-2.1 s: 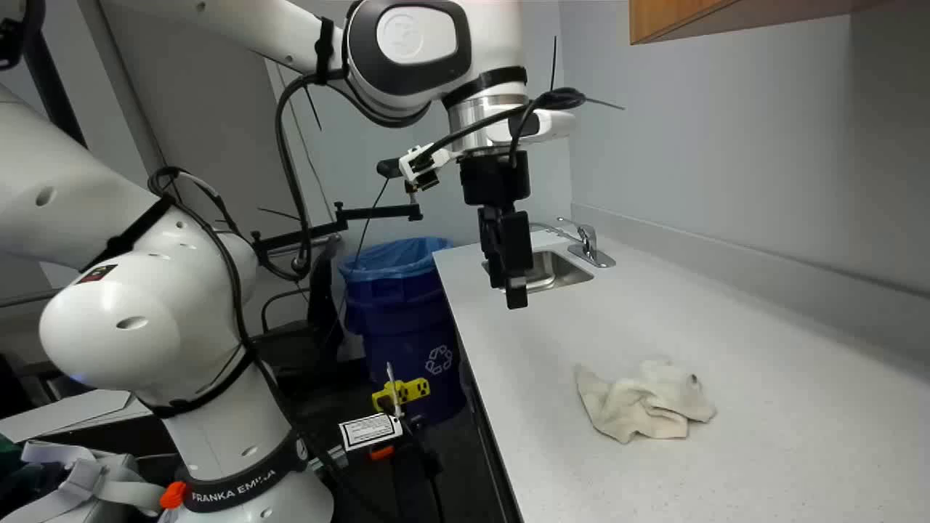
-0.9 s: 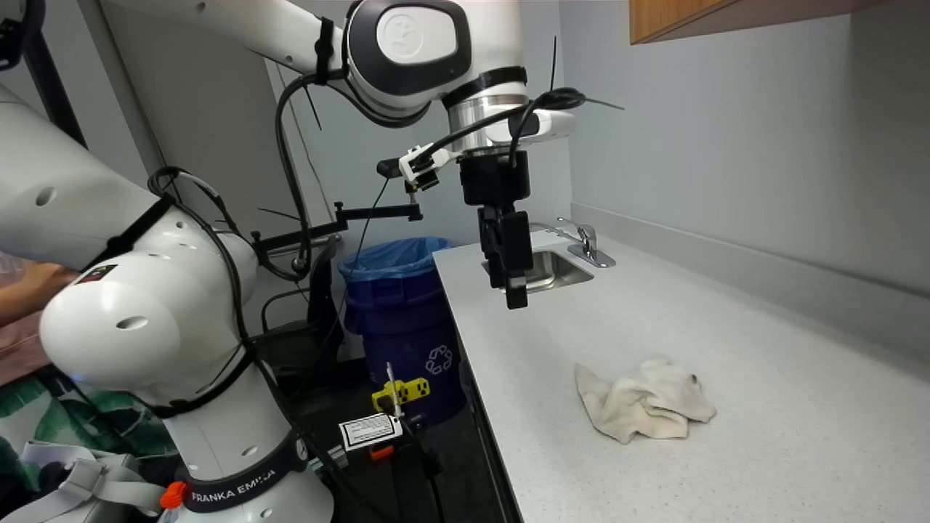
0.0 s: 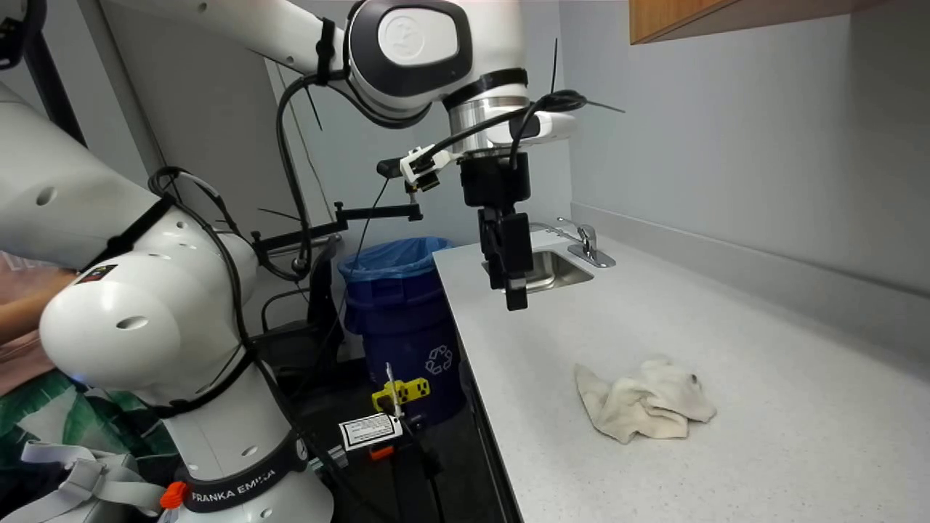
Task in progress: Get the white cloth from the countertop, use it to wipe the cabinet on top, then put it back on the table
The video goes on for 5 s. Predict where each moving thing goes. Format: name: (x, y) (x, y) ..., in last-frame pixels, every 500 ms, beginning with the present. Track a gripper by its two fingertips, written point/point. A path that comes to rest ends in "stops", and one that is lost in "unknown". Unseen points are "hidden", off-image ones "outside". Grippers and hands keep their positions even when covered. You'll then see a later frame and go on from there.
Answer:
gripper: (518, 307)/(501, 289) (534, 308)/(513, 290) (569, 329)/(546, 307) (578, 345)/(556, 320) (574, 360)/(556, 333) (583, 385)/(583, 352) (618, 405)/(626, 368) (610, 418)/(617, 382) (627, 410)/(633, 373) (638, 379)/(641, 341) (645, 425)/(649, 384)

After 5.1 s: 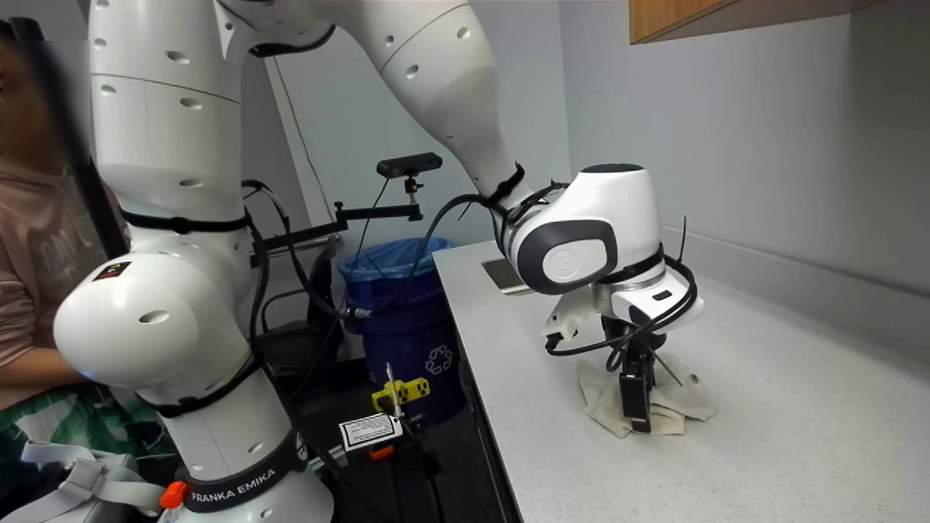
white cloth: (647, 397) (641, 394) (636, 391) (629, 377) (613, 317) (603, 252) (606, 181) (610, 113) (620, 81) (632, 67) (644, 53)
gripper: (643, 428)/(647, 387) (636, 424)/(640, 391) (646, 408)/(646, 398) (634, 386)/(633, 380) (622, 331)/(619, 327) (616, 256)/(611, 254) (619, 178)/(613, 178) (616, 113)/(610, 115) (657, 36)/(650, 40) (676, 15)/(669, 19) (672, 21)/(666, 25)

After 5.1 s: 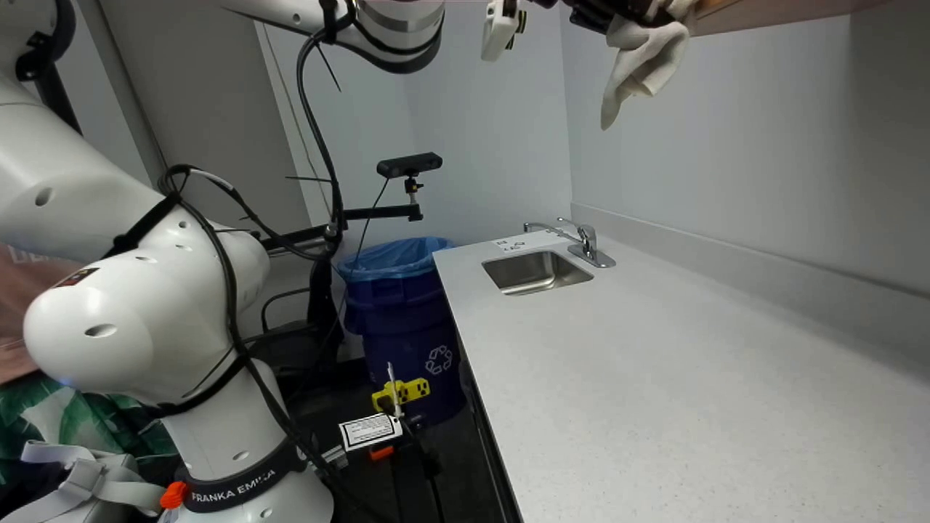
white cloth: (645, 51) (642, 59) (634, 71) (623, 86) (633, 57) hidden hidden hidden hidden (658, 54) (677, 90)
gripper: (669, 26)/(663, 29) (659, 45)/(653, 49) (658, 49)/(652, 53) (638, 78)/(631, 81) (648, 52)/(642, 55) outside outside outside outside (681, 26)/(675, 29) (697, 84)/(691, 86)

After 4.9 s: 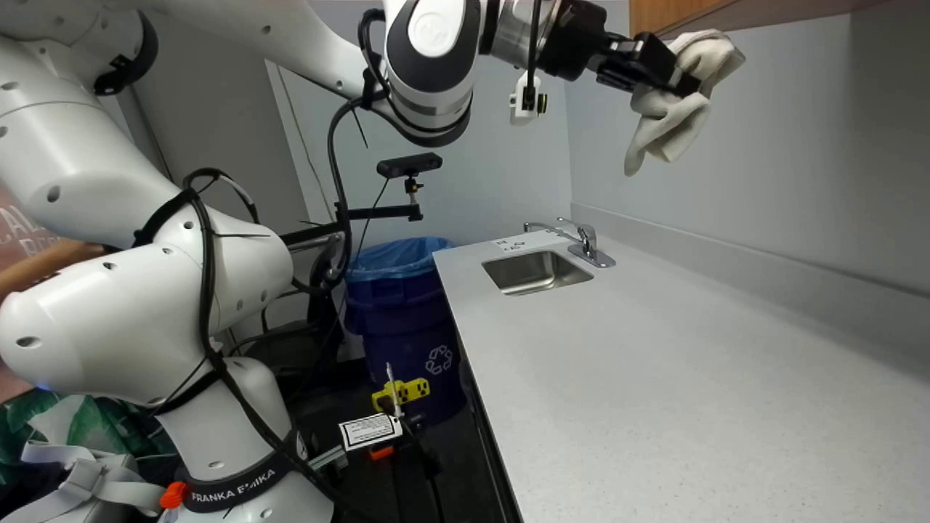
white cloth: (679, 96) (668, 51) hidden hidden hidden hidden (639, 18) (673, 84) (629, 157) (591, 213) (584, 234)
gripper: (694, 90)/(688, 91) (692, 20)/(685, 25) outside outside outside outside outside (695, 93)/(690, 92) (647, 180)/(643, 179) (605, 206)/(601, 205) (599, 223)/(593, 222)

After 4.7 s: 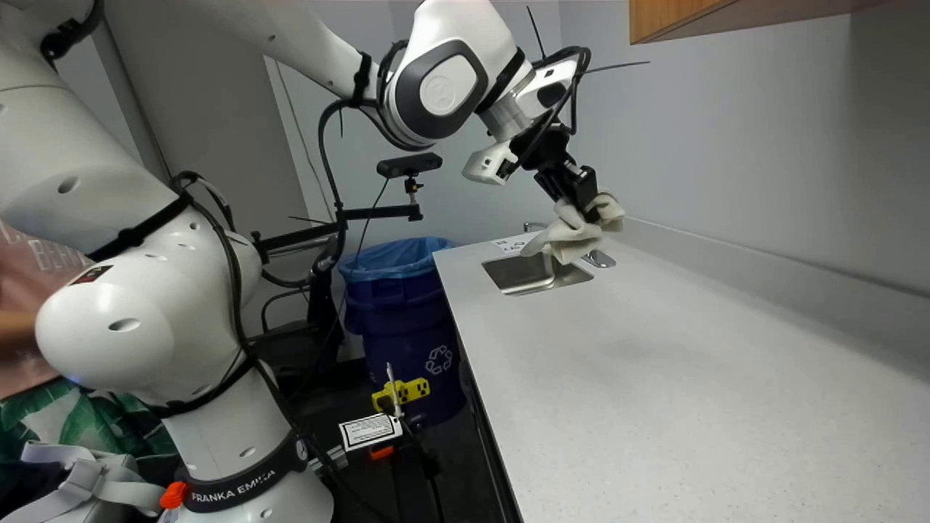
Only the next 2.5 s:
white cloth: (575, 230) (592, 238) (606, 314) (615, 368) stops
gripper: (595, 221)/(590, 219) (611, 220)/(595, 218) (629, 205)/(589, 203) (639, 176)/(594, 178) (613, 159)/(571, 164) (612, 128)/(570, 141)

